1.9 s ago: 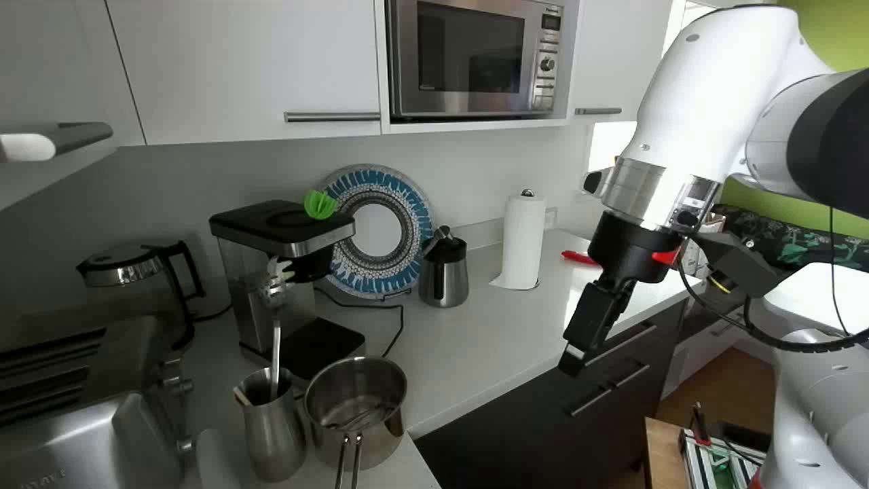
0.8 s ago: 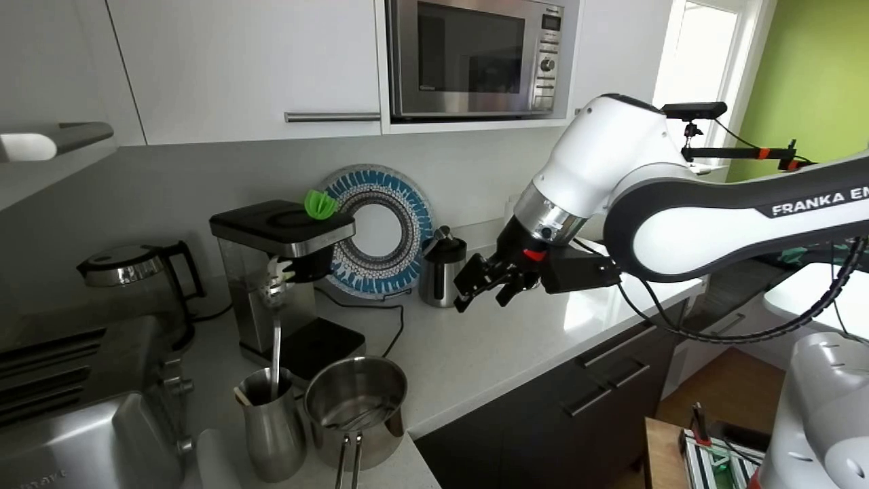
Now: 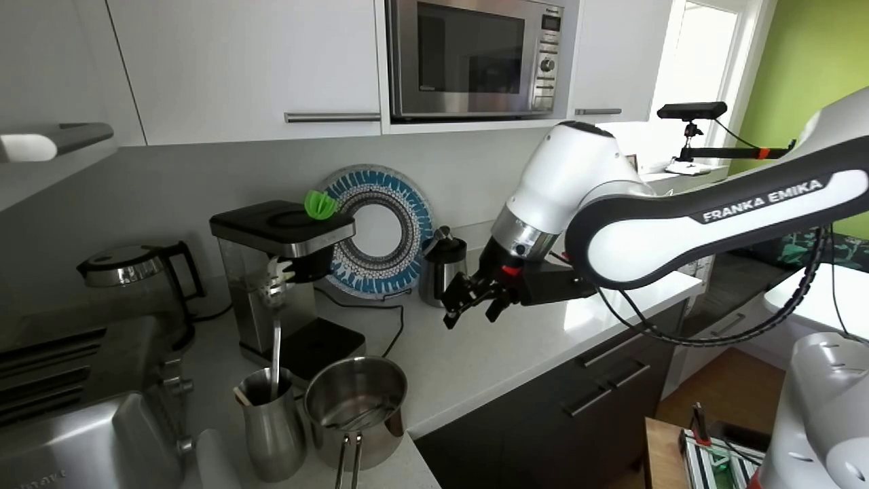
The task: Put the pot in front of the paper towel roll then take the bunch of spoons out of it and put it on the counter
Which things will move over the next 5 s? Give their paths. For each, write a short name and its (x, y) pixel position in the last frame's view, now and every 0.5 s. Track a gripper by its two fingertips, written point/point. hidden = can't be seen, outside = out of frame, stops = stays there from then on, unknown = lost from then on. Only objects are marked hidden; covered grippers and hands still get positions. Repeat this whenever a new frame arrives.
steel pot with handle: (356, 413) (356, 413) (356, 413) (355, 414) (352, 418) (351, 418) (364, 392) (375, 373) (420, 353) (447, 332) (475, 321)
bunch of metal spoons: (358, 416) (358, 416) (358, 416) (357, 417) (354, 422) (353, 422) (368, 395) (380, 377) hidden hidden hidden
gripper: (488, 318)/(450, 325) (439, 358)/(401, 367) (425, 367)/(386, 377) (414, 388)/(379, 397) (395, 400)/(381, 404) (398, 402)/(394, 403) (410, 377)/(407, 378) (421, 363)/(418, 363) (459, 349)/(456, 350) (484, 328)/(481, 328) (510, 319)/(507, 318)

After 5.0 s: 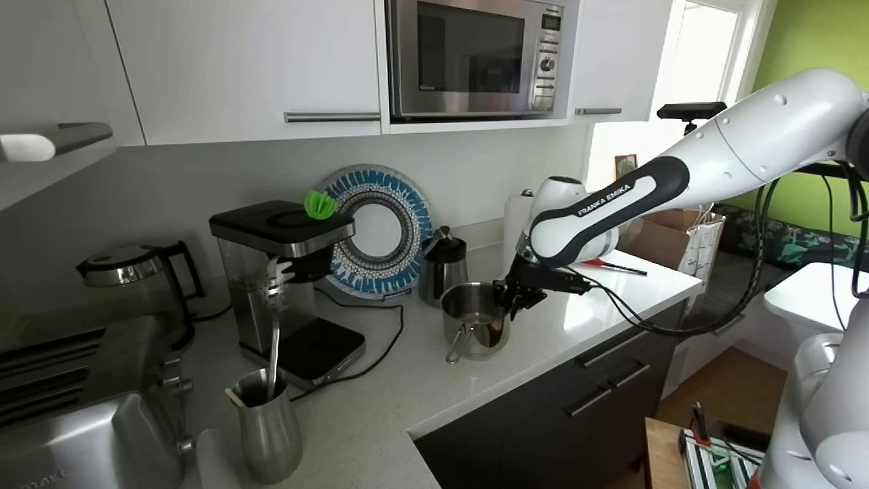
steel pot with handle: (475, 321) (499, 305) (513, 300) (522, 295) (525, 293) stops
gripper: (510, 319)/(507, 318) (535, 308)/(532, 307) (547, 309)/(545, 308) (553, 300)/(551, 299) (556, 298)/(553, 297) (564, 285)/(545, 277) (565, 256)/(534, 251) (547, 272)/(519, 274) (543, 284)/(519, 292) (538, 300)/(516, 307) (531, 302)/(518, 306)

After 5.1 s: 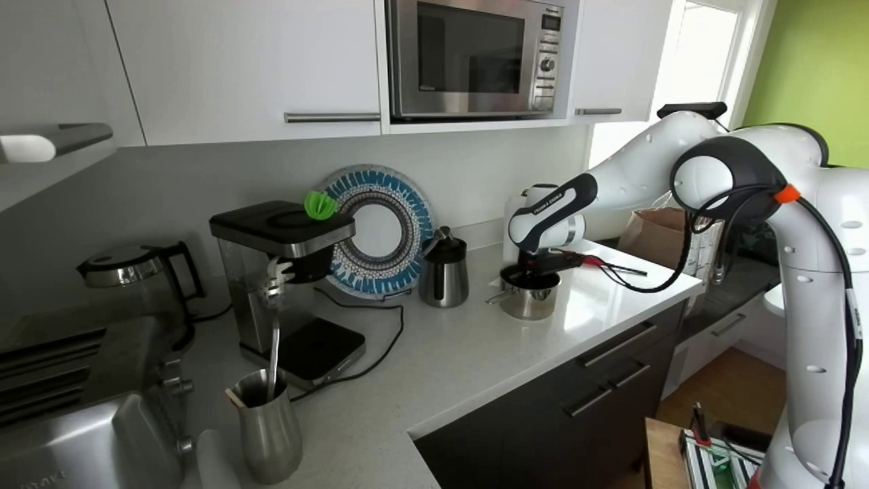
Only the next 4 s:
bunch of metal spoons: hidden hidden hidden (519, 274) (503, 290) (487, 305) (480, 317) stops
gripper: (529, 302)/(518, 305) (525, 300)/(523, 300) (527, 283)/(524, 283) (518, 254)/(515, 254) (506, 246)/(503, 246) (478, 221)/(475, 221) (441, 221)/(439, 221) (437, 228)/(428, 229) (442, 244)/(421, 254)

